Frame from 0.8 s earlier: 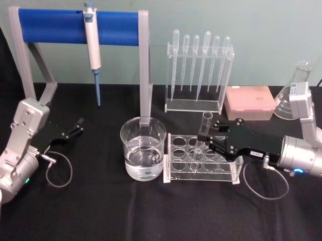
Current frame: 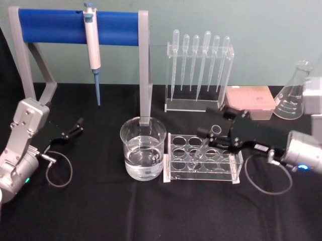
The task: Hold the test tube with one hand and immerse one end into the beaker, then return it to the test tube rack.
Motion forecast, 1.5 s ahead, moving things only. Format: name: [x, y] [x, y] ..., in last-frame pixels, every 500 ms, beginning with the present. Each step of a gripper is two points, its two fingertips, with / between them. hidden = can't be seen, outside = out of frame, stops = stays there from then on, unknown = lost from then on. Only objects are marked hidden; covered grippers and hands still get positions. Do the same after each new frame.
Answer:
robot's right gripper: [200, 131]/[209, 109] [230, 94]/[253, 70] [261, 99]/[293, 87] [258, 106]/[289, 95]

